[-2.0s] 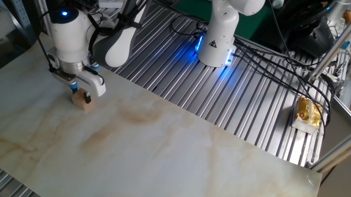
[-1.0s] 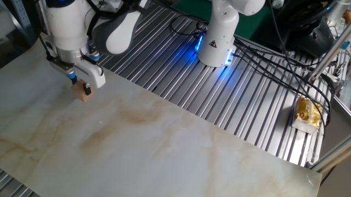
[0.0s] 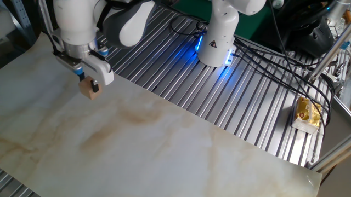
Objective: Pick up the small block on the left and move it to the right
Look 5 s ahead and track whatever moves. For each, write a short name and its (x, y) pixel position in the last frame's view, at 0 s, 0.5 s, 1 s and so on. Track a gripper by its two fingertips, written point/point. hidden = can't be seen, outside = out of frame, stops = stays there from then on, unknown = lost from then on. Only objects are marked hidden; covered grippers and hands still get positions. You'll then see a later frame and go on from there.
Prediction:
small wooden block: (90, 88) (97, 86) (103, 84) (104, 86) (102, 90) stops
gripper: (85, 84)/(95, 91) (92, 82)/(102, 89) (98, 80)/(108, 86) (100, 82)/(110, 88) (97, 86)/(107, 93) stops

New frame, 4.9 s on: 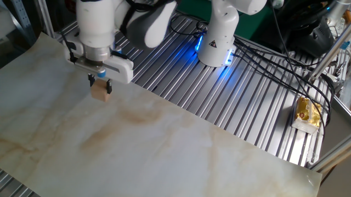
small wooden block: (101, 89) (103, 90) (104, 90) (114, 95) (124, 99) (132, 102) (140, 103) (148, 105) (151, 107) (161, 111) (168, 113)
gripper: (95, 87)/(108, 92) (97, 86)/(108, 92) (99, 87)/(110, 93) (108, 92)/(119, 98) (117, 95)/(128, 101) (126, 97)/(137, 104) (135, 99)/(146, 106) (145, 101)/(156, 108) (146, 102)/(157, 109) (152, 106)/(163, 114) (163, 108)/(174, 116)

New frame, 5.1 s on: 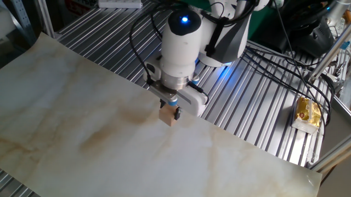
small wooden block: (169, 114) (178, 114) (182, 114) (185, 115) (189, 116) (186, 119) (183, 122) (182, 123) (182, 124) stops
gripper: (165, 109)/(175, 117) (173, 109)/(184, 117) (178, 109)/(189, 117) (178, 109)/(189, 116) (184, 112)/(195, 120) (183, 114)/(194, 122) (178, 117)/(189, 126) (175, 120)/(187, 128) (176, 121)/(187, 129) stops

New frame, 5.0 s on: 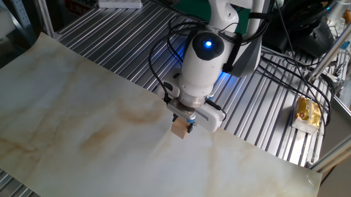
small wooden block: (182, 126) (182, 126) (184, 125) (184, 125) (185, 125) (185, 126) (186, 130) (184, 136) (182, 139) (182, 142) (182, 143)
gripper: (177, 122)/(188, 130) (177, 122)/(188, 130) (179, 121)/(190, 129) (179, 121)/(190, 129) (179, 121)/(191, 128) (180, 121)/(192, 128) (181, 126)/(192, 133) (179, 134)/(190, 141) (177, 136)/(188, 143) (177, 138)/(189, 145) (178, 139)/(189, 146)

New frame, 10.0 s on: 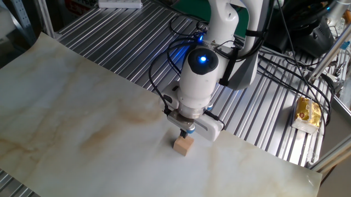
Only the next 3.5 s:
gripper: (175, 132)/(195, 145) (183, 135)/(185, 137) (174, 127)/(174, 127) (163, 118)/(163, 118) (161, 116)/(161, 116) stops

